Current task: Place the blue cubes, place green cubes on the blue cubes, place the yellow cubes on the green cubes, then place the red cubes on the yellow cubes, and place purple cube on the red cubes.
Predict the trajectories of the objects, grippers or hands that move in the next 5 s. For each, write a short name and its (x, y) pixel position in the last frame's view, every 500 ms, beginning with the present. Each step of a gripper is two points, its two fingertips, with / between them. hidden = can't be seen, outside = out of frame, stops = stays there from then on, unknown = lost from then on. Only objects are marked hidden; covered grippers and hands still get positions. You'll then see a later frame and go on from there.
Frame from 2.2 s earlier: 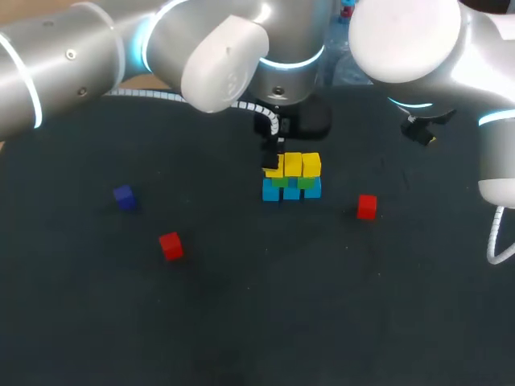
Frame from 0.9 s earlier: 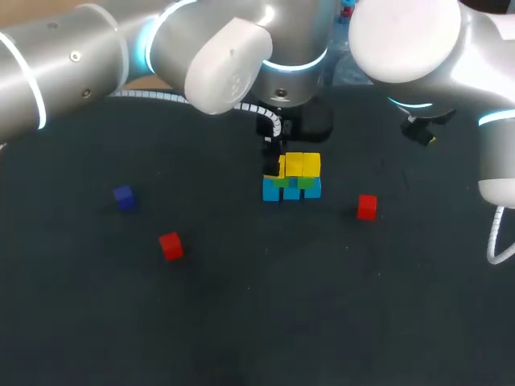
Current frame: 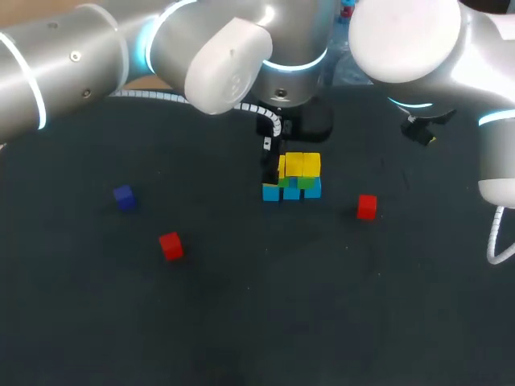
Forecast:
robot's left gripper: (276, 143)/(270, 182) (280, 142)/(273, 180) (279, 134)/(272, 173) (272, 118)/(266, 158) (266, 155)/(264, 169) (273, 177)/(273, 177) (274, 181)/(274, 181) (278, 182)/(278, 182) stops

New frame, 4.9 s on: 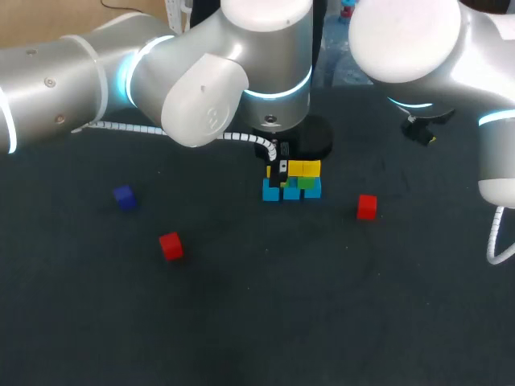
robot's left gripper: (280, 180)/(280, 180) (281, 179)/(281, 179) (281, 179)/(281, 179) (281, 178)/(281, 178) (281, 177)/(281, 177) (277, 165)/(277, 165) (257, 140)/(257, 140) (228, 126)/(228, 126) (204, 132)/(204, 133) (185, 124)/(189, 139) (179, 111)/(191, 156)

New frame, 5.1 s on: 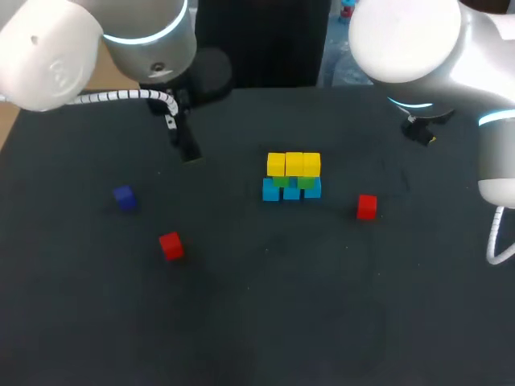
red cube: (171, 246) (171, 246) (171, 246) (171, 246) (171, 246) (173, 247) (171, 245) (191, 211) (209, 174) (228, 145) (249, 134)
robot's left gripper: (179, 110)/(192, 155) (158, 139)/(170, 183) (171, 179)/(181, 224) (156, 199)/(170, 242) (156, 215)/(170, 256) (160, 227)/(171, 260) (164, 236)/(168, 249) (183, 204)/(185, 218) (200, 167)/(195, 182) (223, 127)/(220, 142) (248, 121)/(246, 135)

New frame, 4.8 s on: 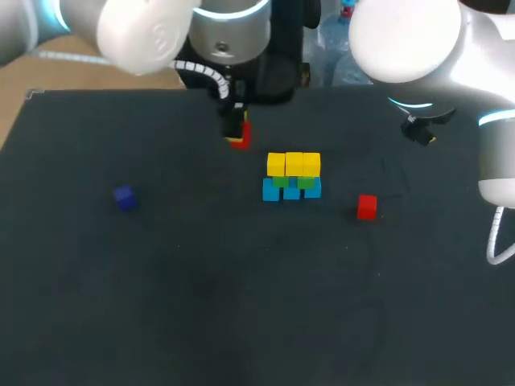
red cube: (240, 135) (261, 132) (276, 134) (284, 141) (285, 145) (286, 149) stops
robot's left gripper: (238, 122)/(235, 137) (258, 120)/(258, 133) (276, 120)/(275, 133) (281, 129)/(282, 142) (287, 136)/(288, 148) (285, 141)/(285, 153) (285, 141)/(285, 154) (284, 141)/(284, 153) (285, 140)/(285, 152) (284, 141)/(284, 156) (286, 130)/(285, 166)

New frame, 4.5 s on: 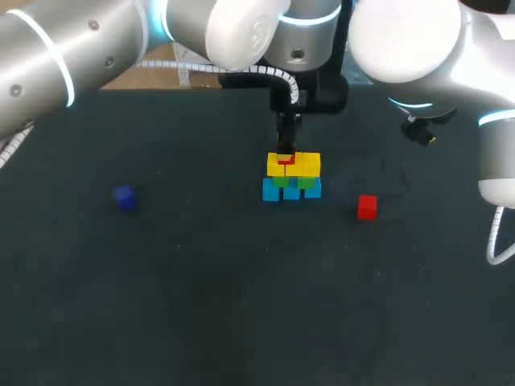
robot's left gripper: (284, 141)/(284, 156) (286, 130)/(285, 166) (289, 128)/(288, 164) (273, 99)/(273, 136) (206, 93)/(215, 132) (168, 125)/(185, 168) (156, 159)/(177, 206) (161, 168)/(179, 216) stops
robot's right gripper: (434, 133)/(471, 90) (434, 133)/(471, 90) (434, 133)/(471, 90) (434, 133)/(471, 90) (434, 133)/(471, 90) (434, 133)/(471, 90) (434, 133)/(471, 90) (434, 133)/(471, 90) (427, 117)/(460, 69) (452, 112)/(492, 65) (452, 180)/(465, 128)

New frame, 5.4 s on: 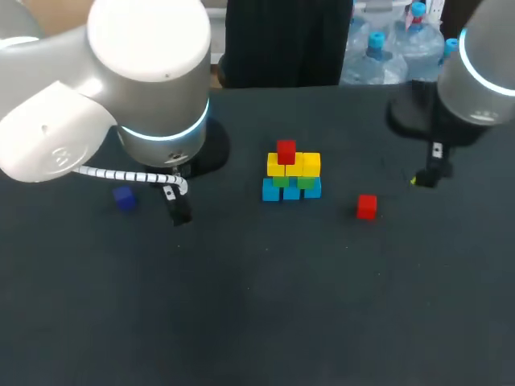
red cube: (367, 207) (367, 207) (367, 207) (367, 207) (367, 207) (367, 207) (367, 207) (368, 207) (371, 194) (376, 159) (364, 138)
robot's right gripper: (419, 180)/(423, 130) (391, 189)/(395, 145) (381, 208)/(387, 164) (377, 207)/(388, 166) (375, 216)/(381, 175) (376, 216)/(375, 176) (371, 223)/(369, 183) (369, 216)/(368, 196) (372, 205)/(372, 192) (379, 165)/(379, 151) (367, 141)/(366, 127)

